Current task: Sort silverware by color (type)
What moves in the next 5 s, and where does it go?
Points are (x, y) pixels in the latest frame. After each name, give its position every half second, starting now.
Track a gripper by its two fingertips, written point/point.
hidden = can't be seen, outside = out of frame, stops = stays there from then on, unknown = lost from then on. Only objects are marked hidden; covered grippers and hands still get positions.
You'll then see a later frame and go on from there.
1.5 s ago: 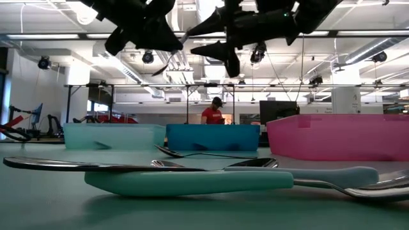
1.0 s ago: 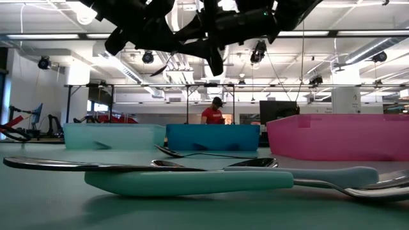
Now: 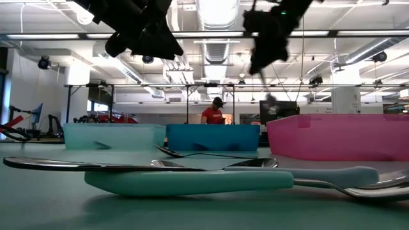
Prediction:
all-metal fork: (199, 154) (199, 154) (199, 154) (199, 154) (199, 154) (199, 154) (199, 154) (201, 154) (183, 150) (151, 143) (120, 137)
robot's left gripper: (175, 58)/(181, 54) (172, 63)/(178, 60) (171, 79)/(175, 77) (192, 118)/(193, 119) (194, 149)/(196, 151) (196, 150)/(198, 152) (199, 152)/(200, 153) (188, 178)/(188, 178) (177, 152)/(177, 152) (150, 109)/(150, 109) (114, 116)/(114, 116)
robot's right gripper: (252, 75)/(252, 75) (300, 102)/(301, 102) (295, 95)/(297, 94) (293, 94)/(295, 93) stops

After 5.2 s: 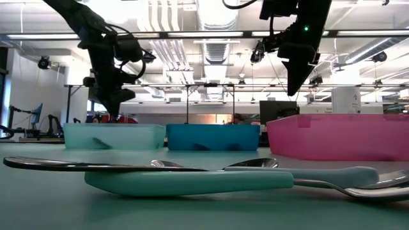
all-metal fork: (107, 134) (107, 139) (106, 144) stops
teal-handled spoon: hidden hidden hidden hidden hidden hidden (22, 91) (71, 55) (126, 44) (163, 47) (191, 47)
robot's left gripper: (112, 116)/(114, 117) (137, 115)/(140, 114) (96, 98)/(101, 89) outside outside outside outside (91, 45)/(92, 43) (142, 46)/(143, 45) (164, 58)/(166, 58) (202, 42)/(203, 40)
robot's right gripper: (292, 96)/(293, 95) (291, 96)/(292, 95) (288, 95)/(289, 94) (286, 95)/(287, 94) (285, 94)/(286, 94) (282, 94)/(283, 93) (280, 93)/(282, 93) (280, 93)/(281, 93) (266, 88)/(268, 89) (244, 78)/(247, 79) (211, 61)/(212, 62)

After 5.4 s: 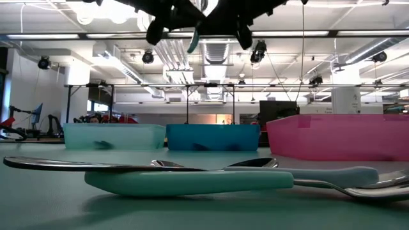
teal-handled spoon: (197, 28) (197, 23) (198, 21) (198, 19) (199, 18) (199, 18) (202, 25) (215, 61) (212, 102) hidden hidden
robot's left gripper: (204, 25)/(205, 23) (203, 14)/(204, 12) (199, 19)/(201, 17) (203, 9)/(204, 7) (204, 6)/(205, 4) (203, 7)/(204, 4) (202, 9)/(206, 2) (194, 35)/(199, 25) (163, 62)/(167, 52) outside outside
robot's right gripper: (198, 33)/(198, 34) (192, 23)/(197, 32) (199, 14)/(203, 26) (198, 24)/(203, 35) (194, 17)/(199, 26) (195, 20)/(196, 23) (196, 23)/(197, 24) (219, 77)/(220, 77) (223, 125)/(225, 125) (221, 108)/(227, 108) (211, 97)/(216, 98)

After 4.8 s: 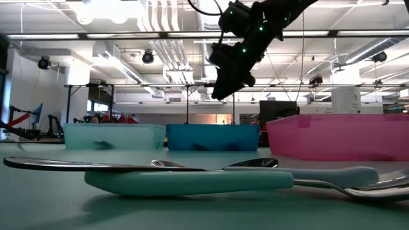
teal-handled spoon: hidden hidden (10, 173) (28, 151) (104, 41) (150, 19) (166, 21) (166, 18) (172, 23) (173, 27) (188, 56)
robot's left gripper: outside outside outside outside (115, 28)/(116, 27) (153, 21)/(154, 20) (171, 23)/(173, 22) (170, 20)/(172, 19) (179, 25)/(180, 24) (178, 25)/(179, 24) (175, 18)/(180, 15)
robot's right gripper: (214, 99)/(219, 100) (210, 95)/(215, 97) (220, 100)/(224, 102) (233, 89)/(236, 93) (241, 59)/(243, 64) (195, 13)/(196, 22) outside/(178, 9) (176, 7)/(177, 17) (176, 3)/(178, 12) (176, 5)/(177, 7) (196, 46)/(196, 46)

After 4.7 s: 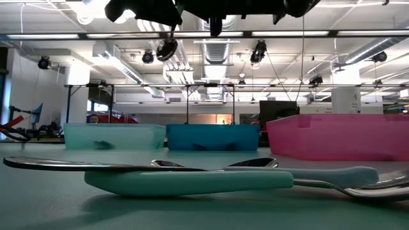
teal-handled spoon: (173, 29) (198, 75) (219, 112) hidden hidden hidden hidden hidden hidden hidden hidden
green-handled utensil: hidden hidden hidden hidden hidden hidden hidden hidden hidden (378, 95) (319, 31)
robot's left gripper: (177, 24)/(180, 23) (175, 17)/(181, 14) (174, 19)/(180, 16) (170, 24)/(175, 22) (168, 33)/(173, 31) (169, 32)/(173, 31) (170, 32)/(174, 29) (172, 31)/(177, 27) (175, 34)/(180, 31) (177, 34)/(182, 31) (238, 36)/(245, 32)
robot's right gripper: (176, 3)/(176, 5) (210, 77)/(211, 77) (218, 119)/(221, 117) (241, 59)/(243, 63) (400, 60)/(398, 70) outside outside outside outside outside (300, 7)/(301, 8)

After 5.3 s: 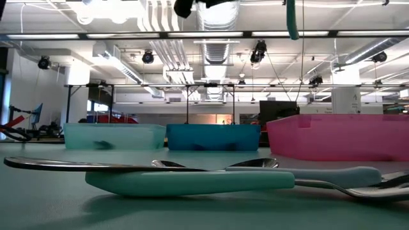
green-handled utensil: (291, 11) (274, 6) (261, 4) (262, 5) (236, 52) (215, 92) (201, 121) hidden hidden hidden hidden
robot's left gripper: outside outside outside outside (233, 57)/(235, 56) (203, 107)/(204, 107) (204, 109)/(209, 108) (243, 81)/(247, 73) (261, 28)/(265, 15) (265, 9)/outside (266, 7)/outside
robot's right gripper: outside outside outside outside outside (290, 20)/(293, 26) (305, 25)/(305, 35) outside outside outside outside

